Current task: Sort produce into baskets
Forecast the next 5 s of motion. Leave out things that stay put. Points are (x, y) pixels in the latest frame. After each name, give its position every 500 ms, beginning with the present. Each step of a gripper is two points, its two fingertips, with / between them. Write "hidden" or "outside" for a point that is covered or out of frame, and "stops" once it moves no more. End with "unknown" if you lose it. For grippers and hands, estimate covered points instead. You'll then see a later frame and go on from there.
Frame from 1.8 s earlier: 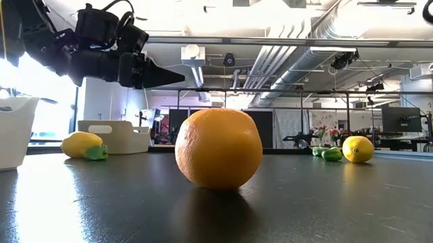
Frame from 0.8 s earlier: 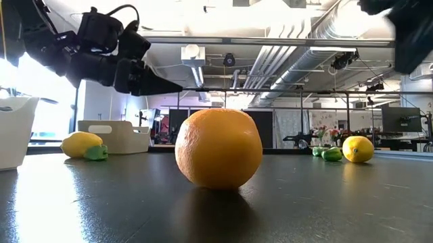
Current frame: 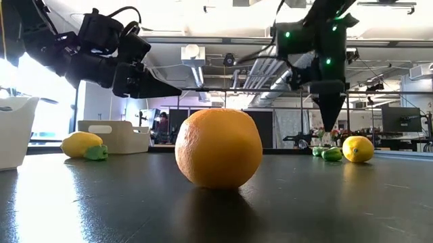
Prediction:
small green vegetable: (332, 155) (332, 155) (330, 155) (282, 124) (233, 92) (225, 79) (222, 78) (218, 72) (214, 67) (211, 64) (211, 65)
left gripper: (182, 92)/(181, 92) (182, 92)/(181, 92) (179, 103)/(177, 103) (184, 98)/(183, 98) (190, 92)/(189, 93) (196, 81)/(195, 82) (196, 71)/(195, 73) (200, 72)/(198, 74) (203, 72)/(202, 74) (206, 72)/(205, 74) (206, 70)/(205, 72)
right gripper: (329, 132)/(327, 132) (338, 153)/(334, 151) (334, 157)/(331, 155) (283, 125)/(281, 124) (232, 93)/(231, 94) (223, 79)/(223, 81) (221, 78)/(221, 80) (216, 72)/(216, 74) (211, 67)/(212, 69) (208, 64)/(209, 66) (208, 65)/(208, 67)

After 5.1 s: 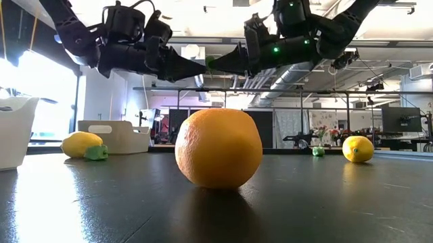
left gripper: (206, 69)/(205, 71) (199, 64)/(198, 67) (203, 61)/(203, 64) (205, 60)/(204, 63) (206, 58)/(205, 61) (206, 57)/(205, 61) (206, 57)/(205, 61) (206, 58)/(206, 61) (207, 59)/(206, 62) (207, 62)/(206, 64) (206, 62)/(206, 64)

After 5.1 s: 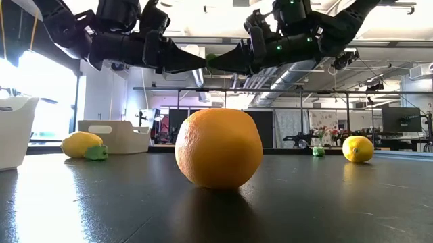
small green vegetable: (211, 62) (210, 60) (209, 60) (207, 56) (205, 51) (197, 48) (196, 46) (197, 46) (187, 75) (135, 95) (131, 124)
left gripper: (206, 62)/(206, 64) (206, 61)/(206, 63) (205, 62)/(205, 64) (200, 59)/(199, 62) (202, 53)/(202, 59) (201, 52)/(201, 58) (203, 53)/(202, 57) (203, 52)/(202, 56) (191, 81)/(189, 82) (133, 101)/(137, 99) (127, 130)/(133, 128)
right gripper: (208, 63)/(208, 65) (206, 61)/(207, 63) (206, 61)/(207, 63) (204, 57)/(205, 59) (201, 51)/(202, 54) (194, 49)/(194, 52) (192, 41)/(193, 47) (198, 29)/(201, 40) (204, 30)/(210, 40) (213, 51)/(216, 54) (214, 51)/(216, 55)

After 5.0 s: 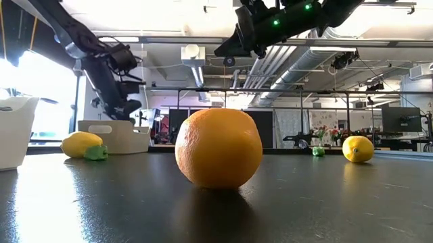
left gripper: (127, 130)/(133, 128) (137, 115)/(141, 115) (147, 101)/(148, 102) (157, 87)/(156, 88) (154, 90)/(153, 91) (151, 93)/(150, 93) (148, 92)/(147, 93) (144, 87)/(143, 88) (141, 85)/(140, 86) (141, 86)/(141, 87) (143, 87)/(143, 88)
right gripper: (214, 51)/(216, 55) (215, 56)/(218, 59) (217, 61)/(219, 64) (219, 66)/(221, 68) (215, 77)/(220, 80) (212, 88)/(220, 93) (209, 108)/(221, 113) (206, 140)/(220, 141) (207, 157)/(220, 154) (210, 161)/(220, 157) (212, 161)/(219, 157)

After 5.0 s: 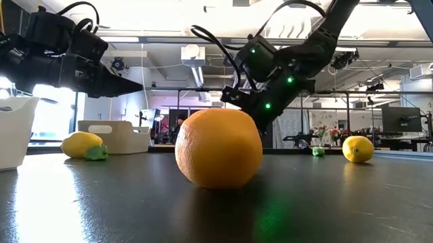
left gripper: (143, 87)/(143, 88) (143, 90)/(141, 91) (143, 90)/(141, 91) (143, 90)/(141, 91) (143, 90)/(141, 92) (143, 90)/(141, 92) (143, 90)/(141, 91) (144, 89)/(142, 91) (145, 88)/(143, 90) (155, 93)/(154, 94) (117, 97)/(119, 95)
right gripper: (212, 161)/(219, 157) (206, 136)/(218, 136) (198, 142)/(214, 141) (207, 148)/(220, 146) (227, 130)/(234, 129) (371, 75)/(366, 73) outside outside outside (346, 97)/(344, 96) (269, 92)/(269, 92)

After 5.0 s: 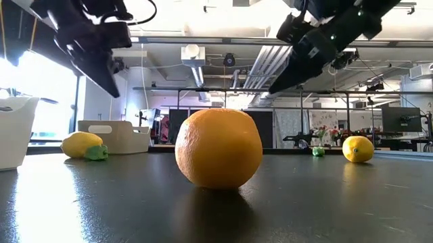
yellow lemon: (82, 144) (82, 144) (82, 144) (83, 145) (80, 104) (17, 43) hidden hidden hidden hidden hidden
left gripper: (117, 97)/(119, 95) (93, 116)/(101, 115) (78, 138)/(90, 135) (75, 149)/(90, 143) (68, 106)/(87, 102) (5, 42)/(27, 44) outside outside outside outside (78, 51)/(82, 51)
right gripper: (269, 92)/(269, 92) (263, 86)/(263, 88) (260, 85)/(261, 86) (260, 85)/(261, 86) (260, 85)/(261, 86) (260, 85)/(261, 86) (260, 85)/(261, 86) (259, 106)/(261, 108) (257, 110)/(259, 111) (253, 105)/(254, 107) (248, 100)/(250, 102)

